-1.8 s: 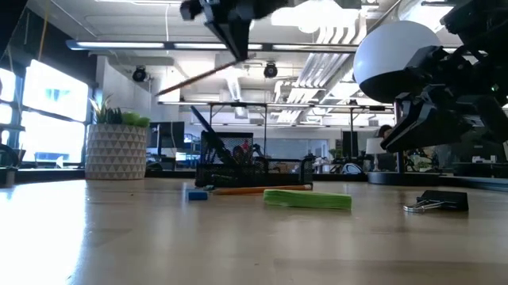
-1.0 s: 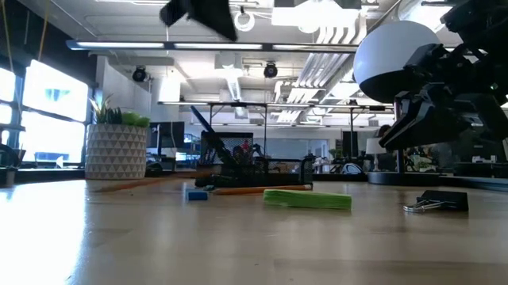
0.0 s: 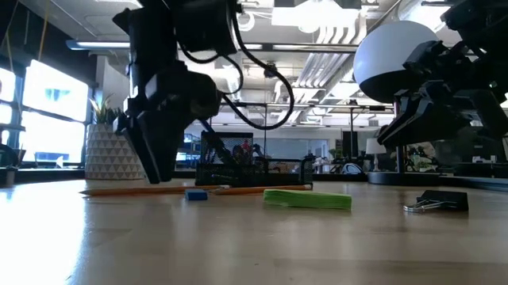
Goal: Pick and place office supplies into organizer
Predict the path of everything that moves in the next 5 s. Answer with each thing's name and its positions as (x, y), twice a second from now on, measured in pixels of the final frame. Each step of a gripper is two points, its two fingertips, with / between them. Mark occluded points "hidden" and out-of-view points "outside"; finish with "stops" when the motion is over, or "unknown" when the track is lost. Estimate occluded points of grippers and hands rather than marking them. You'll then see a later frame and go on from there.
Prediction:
red-orange pencil: (155, 190) (155, 190) (155, 190) (156, 190) (157, 190) (157, 190) (161, 184) (178, 151) (217, 42) (234, 10) (237, 11)
robot's left gripper: (154, 181)/(163, 179) (158, 180)/(162, 181) (171, 190)/(175, 192) (169, 197)/(175, 195) (154, 200)/(159, 200) (161, 199)/(165, 201) (160, 199)/(162, 200) (185, 150)/(186, 150) (222, 37)/(222, 37) outside outside
robot's right gripper: (383, 145)/(378, 143) (382, 145)/(378, 143) (384, 148)/(380, 145) (383, 147)/(378, 144) (380, 145)/(376, 142) (378, 144)/(375, 140) (379, 144)/(375, 140) (376, 139)/(373, 136) outside outside outside

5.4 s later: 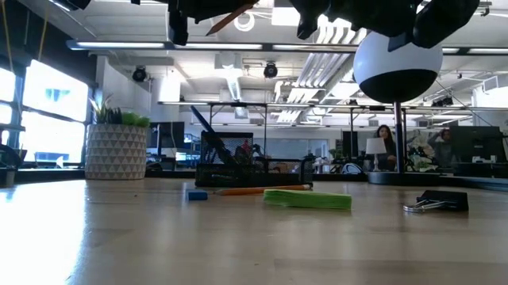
red-orange pencil: (237, 13) (236, 16) (236, 15) (242, 20) (249, 42) (245, 89) (242, 124) (251, 129) stops
robot's left gripper: outside (254, 3)/(254, 2) (254, 2)/(255, 1) (254, 3)/(255, 2) (238, 2)/outside outside outside outside (210, 1)/outside (214, 11)/(219, 2) (232, 76)/(239, 70)
robot's right gripper: outside outside outside outside outside (245, 47)/(245, 47) (236, 86)/(236, 86) (240, 92)/(242, 94) (263, 9)/(263, 17) (307, 51)/(304, 61) (341, 63)/(337, 72)

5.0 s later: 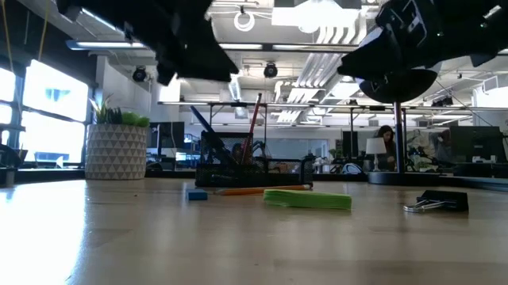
orange pencil: (262, 190) (262, 190) (262, 190) (262, 190) (266, 190) (269, 190) (279, 191) stops
robot's left gripper: (232, 76)/(239, 70) (260, 143)/(271, 142) (258, 170)/(270, 172) (248, 191)/(259, 193) (256, 196)/(257, 196) (262, 189)/(263, 189) (276, 142)/(276, 142) (267, 177)/(272, 178) (268, 195)/(275, 196) (257, 204)/(258, 204) (251, 205)/(258, 206)
robot's right gripper: (341, 63)/(337, 72) (351, 58)/(345, 63) (362, 71)/(355, 76) (363, 66)/(356, 71) (363, 66)/(356, 71) (365, 49)/(357, 56) (372, 25)/(363, 36) (373, 40)/(363, 49) (374, 46)/(364, 54) (372, 48)/(363, 57) (370, 50)/(361, 58)

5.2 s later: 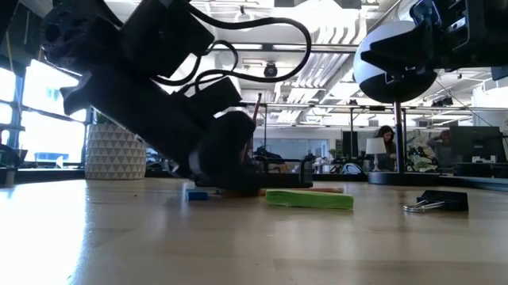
orange pencil: (280, 192) (276, 192) (276, 192) (276, 175) (276, 126) (281, 57) (294, 24) (300, 16) (297, 27) (288, 43) (275, 59)
robot's left gripper: (245, 204)/(248, 205) (247, 204)/(248, 204) (248, 209)/(249, 210) (256, 193)/(256, 194) (266, 127)/(266, 127) (262, 53)/(262, 53) (278, 15)/(278, 15) (282, 16)/(282, 16) (282, 21)/(282, 21) (275, 26)/(276, 25) outside
robot's right gripper: (369, 49)/(361, 57) (369, 46)/(360, 54) (369, 45)/(360, 53) (369, 47)/(361, 55) (373, 73)/(365, 81) (370, 46)/(365, 60) (360, 15)/(352, 30) outside/(330, 12) outside/(324, 7) (326, 2)/(325, 3) (292, 12)/(292, 13)

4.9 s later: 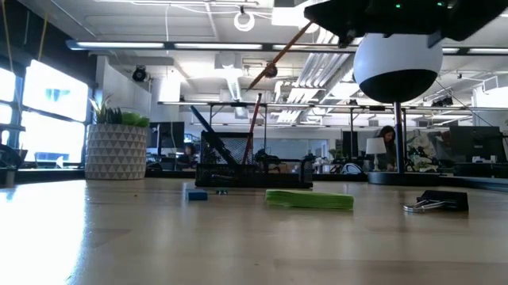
red-orange pencil: (252, 129) (249, 131) (248, 132) (249, 132) (249, 134) (246, 139) (242, 142) stops
orange pencil: (280, 55) (252, 79) (237, 101) (243, 121) (247, 133) (247, 132) stops
robot's left gripper: outside outside outside outside outside outside outside outside outside (246, 11)/(252, 5) (245, 14)/(251, 7)
robot's right gripper: (305, 12)/(305, 13) (243, 62)/(244, 62) (241, 50)/(241, 50) (253, 69)/(253, 70) (246, 104)/(246, 105) (247, 106)/(247, 109) (254, 82)/(255, 87) (292, 53)/(288, 61) (324, 117)/(323, 122) (306, 155)/(305, 159) (290, 174)/(290, 176)

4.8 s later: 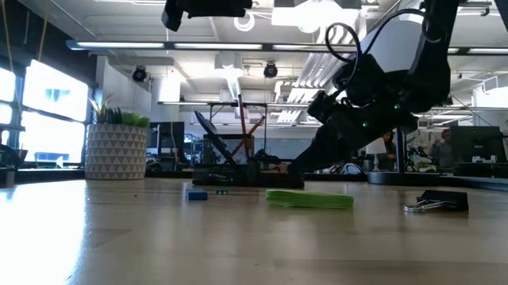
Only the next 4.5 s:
small teal binder clip: (221, 192) (221, 192) (221, 192) (221, 192) (221, 192) (222, 192) (222, 192) (223, 192) (227, 181) (221, 146)
robot's left gripper: (246, 11)/(252, 5) (245, 14)/(251, 8) (244, 28)/(249, 21) (226, 137)/(231, 135) (217, 164)/(223, 163) (217, 188)/(222, 189) (221, 191)/(227, 192) (223, 190)/(224, 190) (224, 189)/(224, 189) (226, 143)/(226, 143)
robot's right gripper: (289, 170)/(289, 172) (295, 180)/(295, 181) (299, 140)/(295, 146) (356, 93)/(341, 101) (378, 88)/(358, 97) (384, 104)/(364, 110) (379, 104)/(360, 110) (373, 107)/(355, 112) (371, 107)/(353, 112) (364, 109)/(348, 114)

